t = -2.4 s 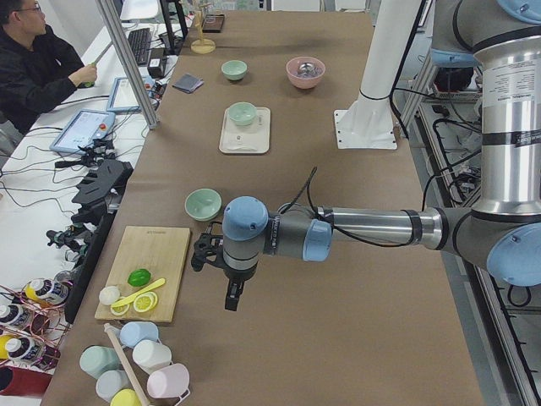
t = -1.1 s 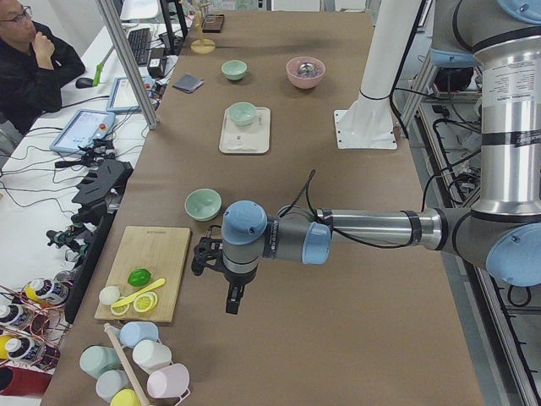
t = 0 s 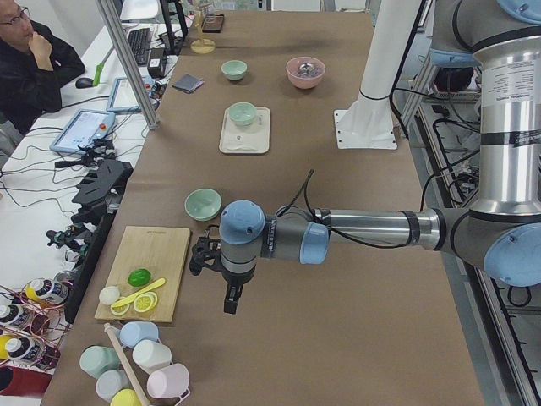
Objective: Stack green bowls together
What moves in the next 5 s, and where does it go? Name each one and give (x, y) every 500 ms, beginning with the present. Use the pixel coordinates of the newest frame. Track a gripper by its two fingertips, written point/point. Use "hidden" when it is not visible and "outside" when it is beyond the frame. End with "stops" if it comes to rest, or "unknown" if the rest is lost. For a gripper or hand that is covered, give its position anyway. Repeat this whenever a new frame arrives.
green bowl: (203, 204) (203, 204) (203, 204) (203, 204) (203, 204) (203, 204) (203, 204) (203, 204) (202, 203) (194, 191) (185, 180)
robot's left gripper: (232, 307)/(240, 276) (231, 306)/(239, 274) (228, 301)/(238, 270) (228, 300)/(238, 269) (220, 293)/(230, 263) (211, 284)/(220, 255) (199, 246)/(204, 220) (196, 225)/(199, 203) (202, 228)/(206, 209) (207, 219)/(207, 217) (192, 204)/(192, 203)
robot's right gripper: (261, 9)/(261, 2) (261, 9)/(261, 2) (261, 9)/(261, 3) (261, 9)/(261, 3) (260, 10)/(260, 5) (260, 13)/(259, 7) (257, 16)/(257, 10) (254, 18)/(255, 11) (253, 19)/(254, 12) (252, 19)/(252, 12) (244, 22)/(245, 15)

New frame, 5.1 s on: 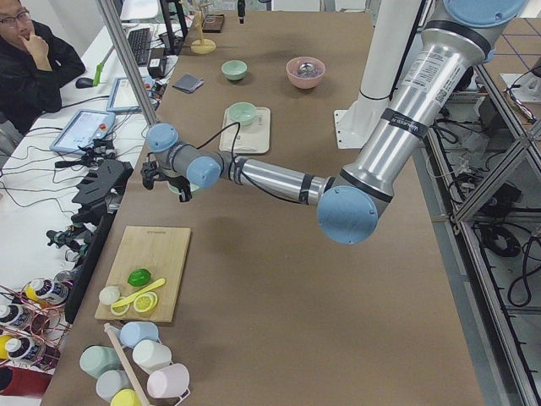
green bowl: (184, 178) (183, 156) (187, 135) (201, 118) (216, 108) (231, 100) (237, 103) (242, 106) stops
green bowl: (234, 69) (234, 69) (234, 69) (234, 69) (229, 65) (224, 60) (222, 56) stops
robot's left gripper: (190, 199)/(190, 198) (187, 168)/(187, 167) (192, 148)/(191, 147) (209, 131)/(209, 130) (220, 124)/(219, 123) (237, 114)/(237, 113) (243, 113)/(243, 112) (248, 117)/(248, 116) stops
robot's right gripper: (243, 24)/(244, 17) (237, 47)/(238, 39) (235, 65)/(237, 56) (237, 68)/(238, 63) (236, 67)/(236, 67) (229, 59)/(229, 58) (226, 51)/(226, 51) stops

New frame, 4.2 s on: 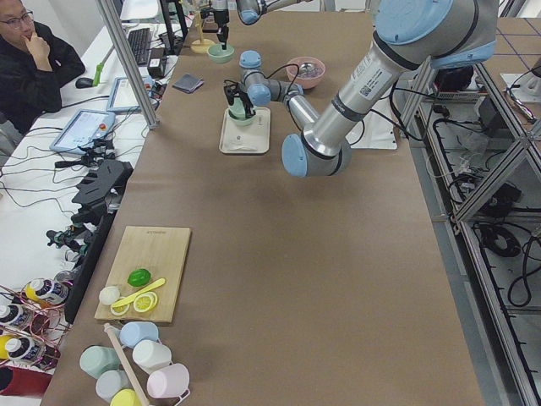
green bowl: (221, 53) (221, 53) (220, 54) (219, 55) (224, 68) (234, 88) (240, 101) stops
robot's left gripper: (247, 118)/(247, 117) (247, 118)/(246, 117) (245, 119)/(242, 111) (227, 125)/(223, 109) (207, 152)/(208, 132) (201, 162)/(202, 141) (200, 164)/(201, 143) (200, 165)/(201, 144) (200, 165)/(200, 144) (196, 166)/(196, 145) (174, 209)/(179, 186)
robot's right gripper: (225, 51)/(225, 50) (225, 51)/(226, 50) (225, 51)/(225, 50) (222, 51)/(222, 51) (223, 71)/(223, 70) (235, 90)/(235, 90) (242, 98)/(242, 97) (244, 96)/(244, 96) (243, 96)/(243, 93) (233, 79)/(236, 73) (233, 41)/(235, 34)

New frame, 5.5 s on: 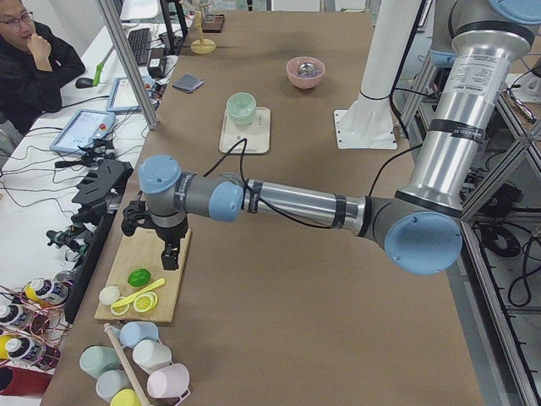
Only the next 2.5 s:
robot's left gripper: (174, 266)/(181, 238) (196, 291)/(201, 260) (206, 300)/(209, 269) stops
robot's right gripper: (251, 13)/(250, 5) (267, 8)/outside (271, 8)/outside (270, 7)/outside (268, 10)/(268, 2) (268, 10)/(268, 3)

